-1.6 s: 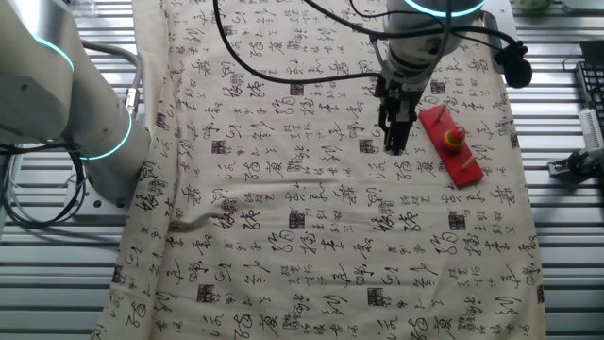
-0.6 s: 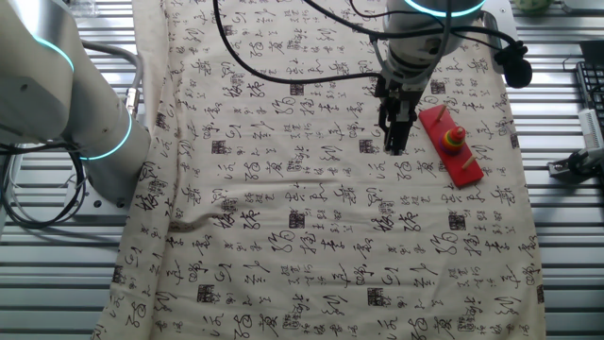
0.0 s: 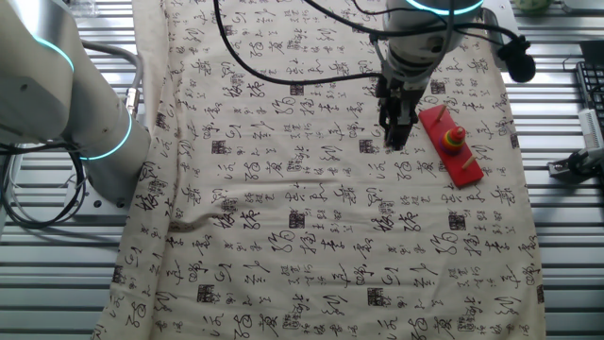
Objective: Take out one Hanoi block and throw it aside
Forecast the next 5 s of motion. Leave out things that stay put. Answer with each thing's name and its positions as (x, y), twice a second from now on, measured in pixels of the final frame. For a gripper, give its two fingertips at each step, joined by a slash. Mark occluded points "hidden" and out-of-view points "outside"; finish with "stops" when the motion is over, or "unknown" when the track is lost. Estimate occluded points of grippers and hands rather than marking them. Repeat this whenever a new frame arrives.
gripper: (384, 102)/(391, 149) (384, 120)/(387, 137) (386, 129)/(386, 129) (387, 129)/(387, 129) (397, 130)/(397, 130) (400, 129)/(400, 129) (404, 127)/(404, 127) (412, 125)/(412, 125) (416, 126)/(416, 126) (421, 126)/(421, 126) (426, 125)/(426, 125)

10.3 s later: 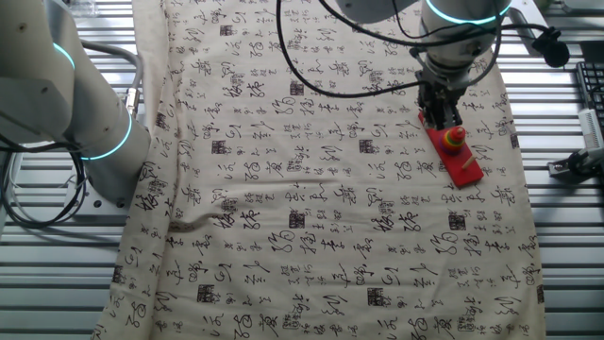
gripper: (430, 126)/(430, 126) (432, 126)/(432, 126) (441, 125)/(441, 125) (450, 124)/(450, 124) (458, 123)/(458, 123) (458, 123)/(458, 123) (458, 123)/(458, 123) (457, 121)/(459, 125) (456, 120)/(459, 129) stops

